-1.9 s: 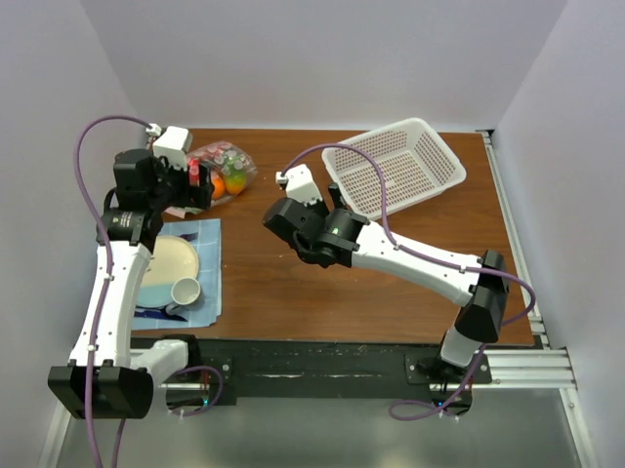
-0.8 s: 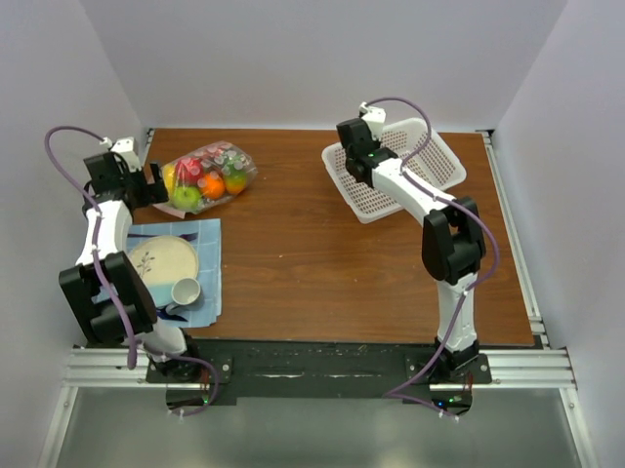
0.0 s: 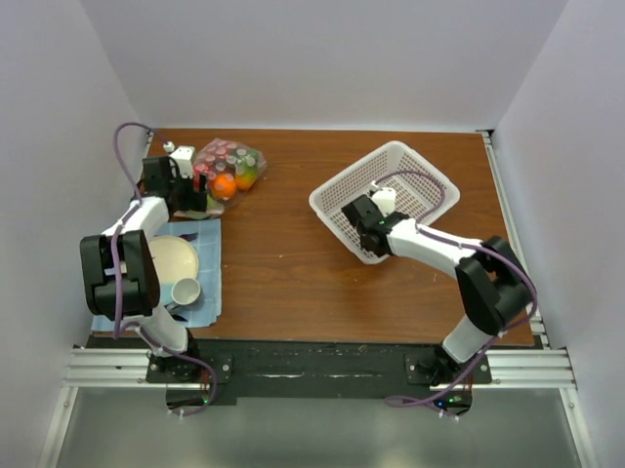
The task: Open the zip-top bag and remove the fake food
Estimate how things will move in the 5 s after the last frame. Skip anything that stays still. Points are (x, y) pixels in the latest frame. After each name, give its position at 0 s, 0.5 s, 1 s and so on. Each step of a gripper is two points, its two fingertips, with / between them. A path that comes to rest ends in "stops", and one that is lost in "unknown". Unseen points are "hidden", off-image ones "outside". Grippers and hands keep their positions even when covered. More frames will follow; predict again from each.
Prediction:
clear polka-dot zip-top bag of fake fruit: (223, 177) (252, 182) (255, 183) (252, 182) (254, 180) (252, 177) (246, 201) (254, 203) stops
white perforated plastic basket: (385, 201) (389, 212) stops
yellow fake mango: hidden (234, 207) (233, 207) (232, 207) (236, 206) (232, 192) (227, 208) (234, 206) (237, 197) (235, 195) (242, 202)
robot's left gripper: (177, 198)/(206, 201) (232, 206)/(256, 216) (214, 180)/(242, 193) (202, 192)/(230, 200) (201, 189)/(229, 199) (166, 170)/(197, 179) (168, 168)/(191, 187) (194, 189)/(202, 197) (220, 203)/(229, 218) (207, 173)/(224, 192) (232, 191)/(234, 194)
robot's right gripper: (379, 241)/(379, 241) (398, 258)/(400, 258) (289, 232)/(319, 213) (266, 249)/(285, 225) (275, 225)/(287, 212) (278, 200)/(278, 200) (258, 158)/(258, 158) (276, 163)/(276, 163) (287, 156)/(287, 156) (284, 166)/(284, 166) (283, 171)/(283, 171)

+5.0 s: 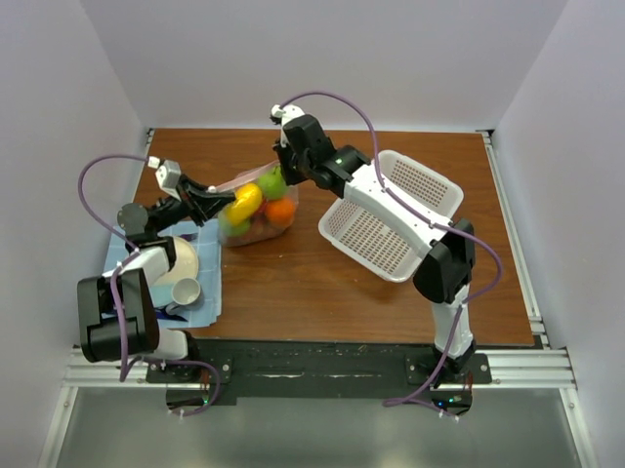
clear polka-dot zip-top bag of fake fruit: (257, 204) (256, 210) (258, 218) (260, 228) (265, 235) (270, 237) (270, 239) (270, 241) stops
yellow fake mango: (243, 203) (243, 211) (240, 218) (238, 226) (245, 233) (251, 237) (251, 239) stops
robot's left gripper: (233, 193)/(234, 195) (228, 193)/(229, 194) (226, 194)/(226, 195) (227, 195)/(227, 198) (229, 195)/(231, 207) (233, 214)/(235, 224) (234, 217)/(234, 217) (236, 218)/(237, 219) (238, 219)/(238, 219) (238, 219)/(238, 220) (237, 214)/(237, 215)
robot's right gripper: (283, 172)/(283, 172) (289, 179)/(294, 176) (248, 186)/(266, 157) (235, 207)/(238, 182) (241, 201)/(241, 201) (249, 197)/(249, 197) (246, 204)/(248, 193) (224, 211)/(227, 186) (218, 207)/(221, 195) (220, 201)/(220, 200) (245, 204)/(245, 203)

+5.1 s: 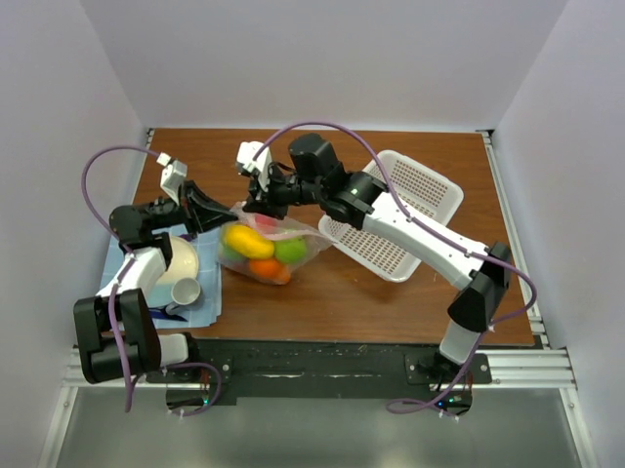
clear polka-dot zip-top bag of fake fruit: (269, 246) (270, 248) (269, 247) (268, 244) (250, 224) (245, 223) (244, 240) (242, 242) (243, 244) stops
yellow fake mango: (248, 242) (256, 246) (256, 244) (253, 240) (235, 227) (230, 226) (236, 237) (238, 240) (239, 243) (240, 249) (241, 250)
robot's left gripper: (237, 214)/(237, 214) (244, 205)/(245, 225) (244, 201)/(244, 202) (241, 198)/(241, 198) (215, 182)/(215, 182) (210, 179)/(210, 179) (231, 212)/(231, 212) (233, 219)/(233, 219) (233, 219)/(233, 219) (234, 226)/(234, 226) (236, 229)/(236, 230)
robot's right gripper: (246, 205)/(247, 204) (246, 201)/(246, 200) (243, 201)/(244, 200) (244, 200)/(244, 200) (273, 201)/(274, 199) (311, 210)/(315, 204) (312, 208)/(324, 197) (275, 244)/(275, 244) (278, 235)/(278, 235) (280, 228)/(280, 228) (281, 234)/(281, 234)

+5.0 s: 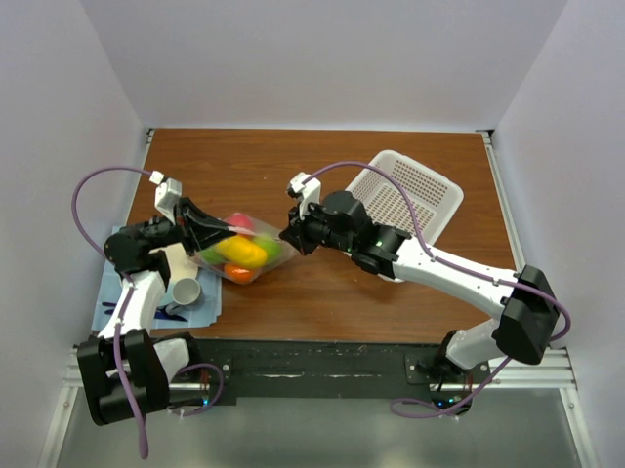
clear polka-dot zip-top bag of fake fruit: (243, 249) (243, 247) (240, 246) (238, 246) (239, 246) (253, 261) (261, 275) (261, 276) (260, 278) (260, 278) (258, 272)
yellow fake mango: (241, 251) (242, 248) (240, 247) (239, 247) (239, 247) (250, 265) (254, 284) (254, 285) (253, 288) (253, 288) (251, 280)
robot's left gripper: (236, 229)/(236, 230) (225, 200)/(229, 219) (195, 188)/(200, 194) (188, 164)/(188, 162) (175, 136)/(205, 141) (210, 229)/(235, 236) (237, 247)/(237, 247) (243, 202)/(243, 202) (234, 212)/(254, 225) (233, 210)/(253, 224) (232, 203)/(252, 218)
robot's right gripper: (281, 234)/(281, 234) (280, 240)/(280, 240) (276, 251)/(281, 246) (262, 237)/(269, 229) (265, 238)/(272, 229) (274, 248)/(281, 238) (285, 262)/(290, 254) (284, 271)/(288, 264) (284, 288)/(292, 272) (278, 292)/(293, 256) (274, 270)/(275, 269)

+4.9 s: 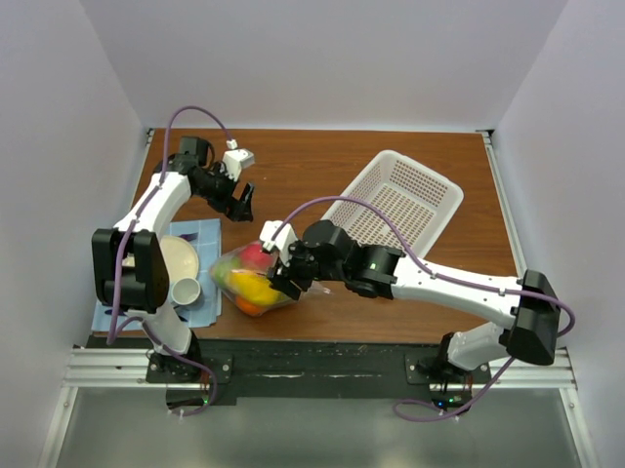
clear polka-dot zip-top bag of fake fruit: (260, 278) (250, 244) (242, 204) (261, 248) (273, 262) (273, 257) (266, 249) (260, 250) (262, 251) (260, 254) (259, 257)
yellow fake mango: (253, 288) (242, 247) (239, 205) (255, 271) (270, 294) (272, 288) (270, 274) (266, 273) (268, 278) (260, 280) (251, 282)
robot's left gripper: (232, 203)/(253, 218) (215, 179)/(238, 189) (193, 162)/(218, 167) (220, 198)/(242, 206) (240, 221)/(260, 233) (249, 220)/(249, 220) (228, 205)/(228, 205) (216, 216)/(216, 216) (223, 220)/(223, 220) (225, 222)/(225, 222) (233, 223)/(233, 223)
robot's right gripper: (271, 284)/(278, 263) (251, 215)/(251, 215) (233, 169)/(233, 169) (269, 275)/(269, 274) (300, 303)/(300, 302) (294, 299)/(299, 289) (297, 283)/(308, 268) (307, 287)/(311, 282) (292, 282)/(301, 272) (268, 284)/(286, 262) (256, 292)/(273, 267)

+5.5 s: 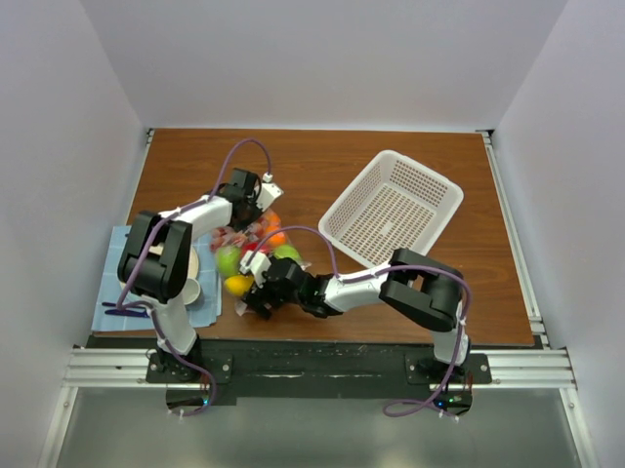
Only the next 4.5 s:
clear polka-dot zip-top bag of fake fruit: (258, 259) (256, 254) (254, 249) (254, 241) (255, 241) (254, 242) (256, 254) (257, 262) stops
white perforated plastic basket: (391, 214) (391, 214) (391, 214) (391, 214) (391, 214) (386, 220) (384, 222) (379, 228) (384, 241) (427, 258)
yellow fake mango: (242, 285) (249, 278) (255, 271) (289, 272) (336, 226) (372, 215) (399, 229) (399, 236) (394, 250) (431, 267)
robot's left gripper: (243, 227)/(243, 227) (244, 227)/(244, 227) (241, 224)/(241, 224) (220, 196)/(220, 196) (220, 198)/(220, 198) (222, 191)/(222, 191) (214, 217)/(214, 217) (217, 236)/(217, 236) (214, 234)/(214, 234) (213, 231)/(213, 231)
robot's right gripper: (251, 304)/(265, 278) (241, 295)/(255, 269) (252, 290)/(262, 272) (295, 285)/(310, 270) (327, 247)/(348, 236) (356, 231)/(385, 224) (348, 226)/(378, 218) (314, 262)/(326, 254) (302, 276)/(308, 271) (352, 261)/(371, 254)

